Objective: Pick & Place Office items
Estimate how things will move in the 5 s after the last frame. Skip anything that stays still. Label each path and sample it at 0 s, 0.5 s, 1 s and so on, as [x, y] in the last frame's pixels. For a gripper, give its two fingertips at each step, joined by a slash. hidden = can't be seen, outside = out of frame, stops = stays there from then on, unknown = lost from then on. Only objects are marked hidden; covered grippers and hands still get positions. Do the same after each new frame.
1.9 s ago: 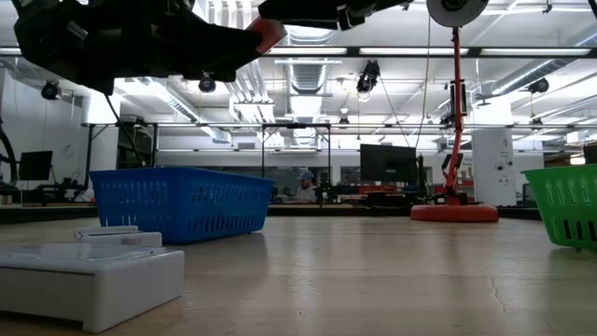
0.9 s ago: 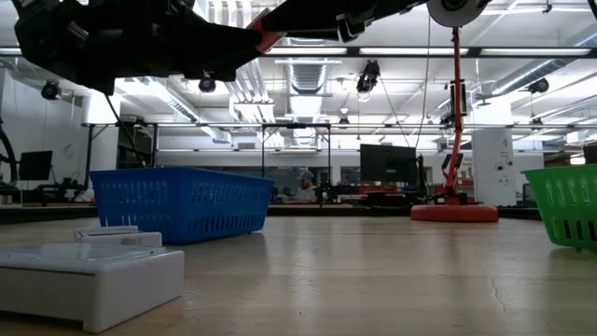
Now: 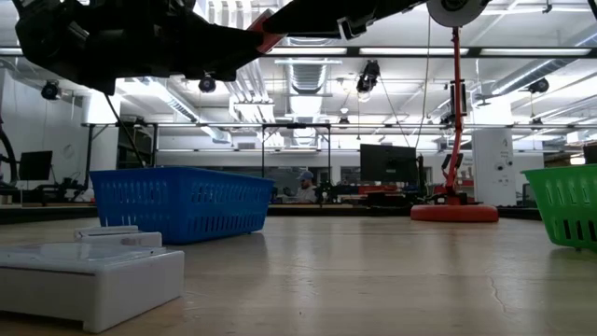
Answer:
red plug adapter: [266, 32] [273, 36] [280, 39] [336, 45] [413, 60] [497, 83] [580, 116] hidden hidden hidden hidden
robot's left gripper: [268, 44]/[260, 39] [270, 55]/[250, 34] [264, 76]/[232, 51] [263, 83]/[230, 61] [262, 87]/[228, 67] [260, 94]/[226, 77] [260, 97]/[225, 80] stops
robot's right gripper: [270, 29]/[275, 31] [271, 32]/[276, 34] [280, 35]/[285, 37] [336, 40]/[339, 41] [425, 61]/[424, 63] [501, 73]/[493, 78] outside outside outside outside outside

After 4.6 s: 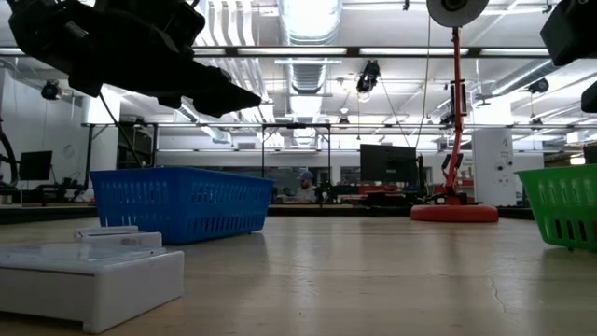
robot's left gripper: [258, 101]/[223, 84] [258, 96]/[223, 80] [238, 95]/[194, 74] [176, 131]/[99, 86] [86, 81]/outside [27, 81]/outside outside outside outside outside outside
robot's right gripper: outside outside [563, 61]/[520, 93] [533, 50]/[495, 81] [535, 50]/[496, 80] [541, 52]/[498, 81] outside/[535, 70] outside/[573, 56] stops

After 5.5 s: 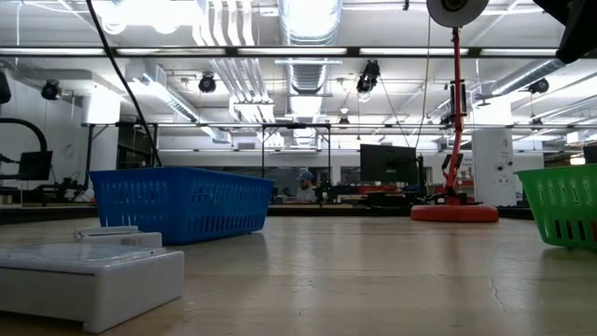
red plug adapter: hidden hidden hidden [19, 147] [126, 93] [238, 73] [286, 70] [302, 59] [316, 65] [321, 59] [321, 58]
robot's left gripper: outside outside outside outside [107, 87]/[84, 90] [241, 76]/[234, 82] [273, 77]/[269, 83] [292, 65]/[289, 69] [303, 67]/[301, 70] [307, 62]/[306, 64] [308, 62]/[307, 63]
robot's right gripper: outside/[575, 56] outside/[572, 55] outside/[546, 49] outside/[503, 11] outside outside/[371, 21] [344, 29]/[333, 49] [338, 34]/[329, 53] [338, 36]/[329, 54] [335, 40]/[329, 55] [336, 55]/[332, 62]

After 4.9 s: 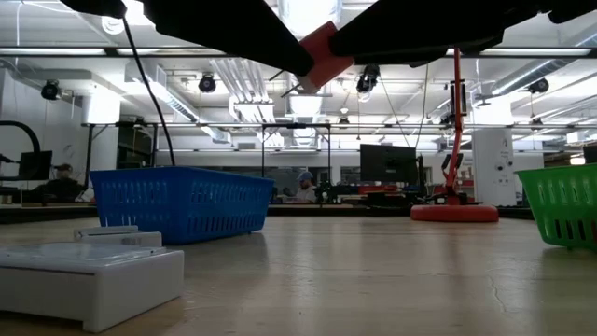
red plug adapter: [321, 58] [324, 58] [325, 57] [326, 56] [326, 46] [318, 69] [350, 89] [446, 109] [519, 130] [575, 131] [591, 116]
green plastic basket: [564, 206] [564, 206] [564, 206] [564, 206] [564, 206] [564, 206] [564, 206] [564, 206] [569, 206] [576, 206] [583, 205]
robot's left gripper: [307, 62]/[306, 64] [310, 61]/[309, 63] [312, 60]/[310, 61] [313, 58]/[311, 59] [313, 42]/[307, 41] [311, 4]/outside outside [259, 16]/[205, 0] [225, 12]/[177, 1] [210, 35]/[166, 33] [210, 35]/[168, 35]
robot's right gripper: [336, 52]/[331, 61] [334, 57]/[330, 64] [333, 62]/[330, 67] [333, 59]/[329, 65] [332, 56]/[329, 62] [334, 68]/[331, 72] [364, 86]/[360, 87] [460, 102]/[449, 100] [556, 125]/[539, 120] outside outside

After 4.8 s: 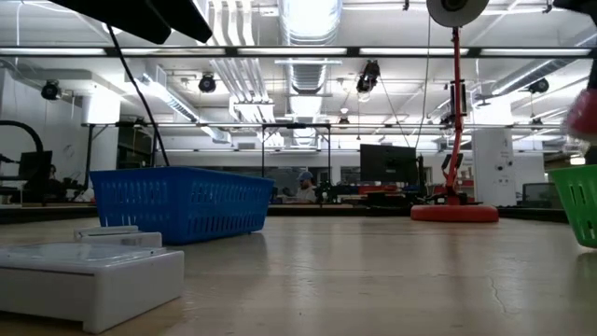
robot's left gripper: [210, 35]/[168, 35] [201, 47]/[155, 50] [172, 71]/[85, 63] [76, 112]/outside outside outside outside outside outside outside outside

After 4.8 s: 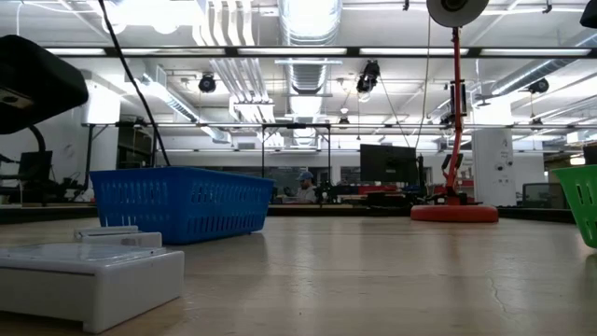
robot's right gripper: outside outside outside/[552, 55] outside/[529, 22] outside/[540, 27] outside/[553, 31] outside/[553, 32] outside/[554, 34] outside/[559, 35] outside/[567, 42] outside/[568, 42]

